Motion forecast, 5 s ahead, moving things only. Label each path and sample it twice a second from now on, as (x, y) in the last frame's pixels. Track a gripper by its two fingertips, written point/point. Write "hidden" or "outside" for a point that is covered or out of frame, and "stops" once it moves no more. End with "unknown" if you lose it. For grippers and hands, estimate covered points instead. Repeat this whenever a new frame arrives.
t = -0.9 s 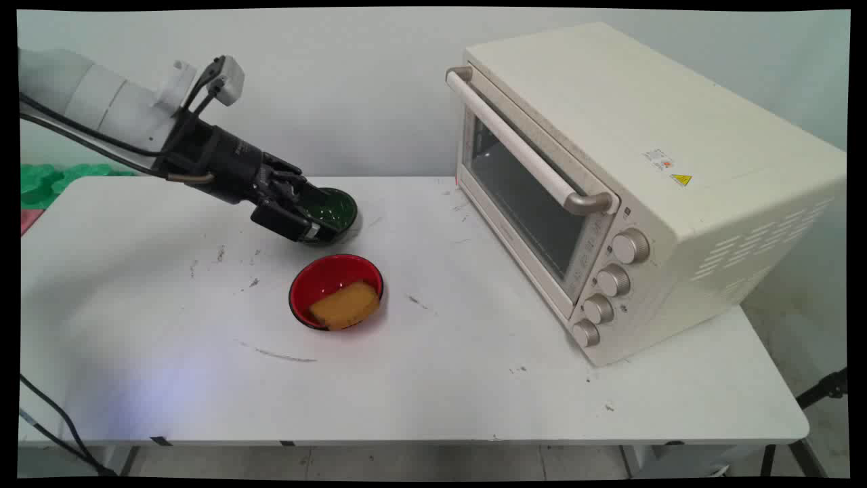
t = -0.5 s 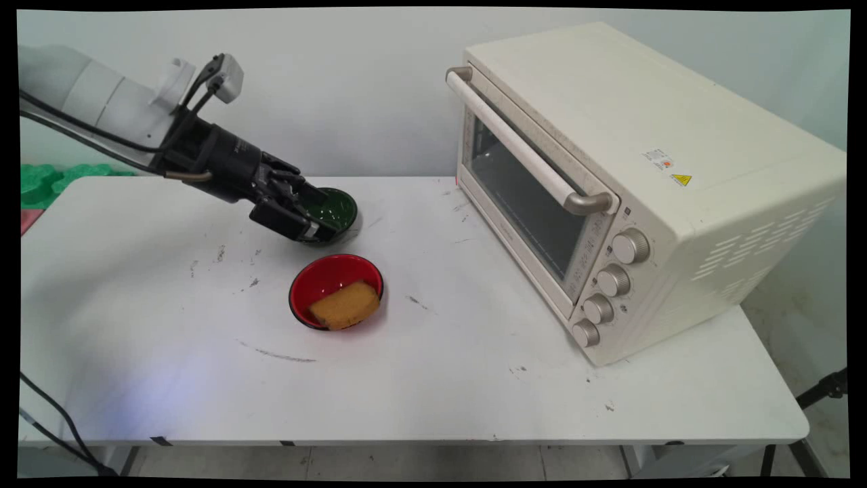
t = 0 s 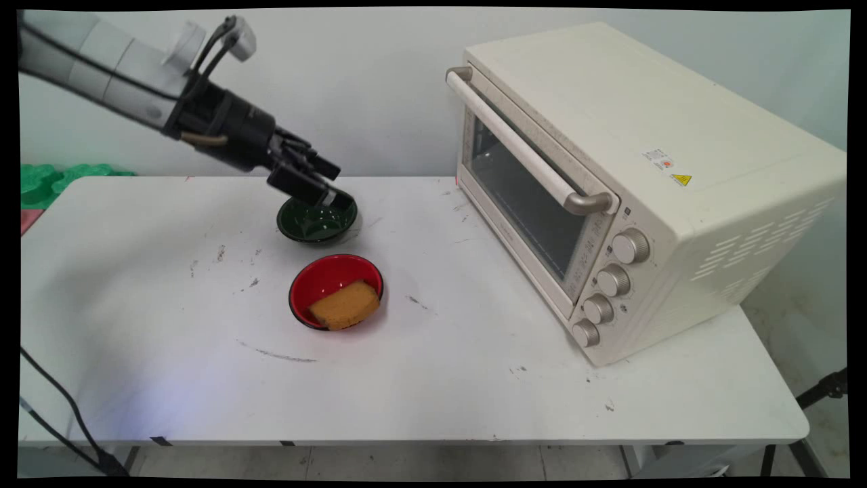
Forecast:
toaster oven glass door with handle: (526, 187) (526, 187) (526, 187) (526, 187) (526, 187) (526, 187) (526, 187) (525, 187) (523, 188) (515, 191) (505, 195)
black robot gripper: (348, 203)/(337, 172) (372, 167)/(360, 140) (411, 126)/(404, 115) (457, 101)/(461, 93) (486, 109)/(497, 99) (492, 116)/(504, 105) (498, 123)/(512, 112) (502, 130)/(517, 119) (499, 136)/(513, 126) (483, 144)/(499, 135) (454, 152)/(471, 145)

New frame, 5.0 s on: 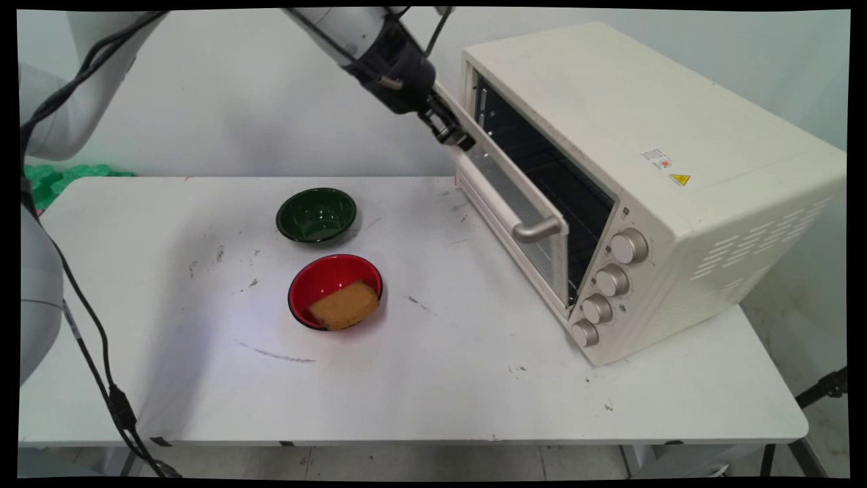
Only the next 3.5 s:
toaster oven glass door with handle: (505, 195) (498, 200) (488, 207) (479, 214) (472, 220) (465, 226) (459, 232) (455, 236)
black robot gripper: (454, 152)/(471, 145) (432, 163)/(452, 156) (410, 180)/(435, 172) (402, 199)/(429, 189) (393, 217)/(423, 205) (384, 234)/(419, 219) (376, 245)/(411, 230) (371, 251)/(406, 236)

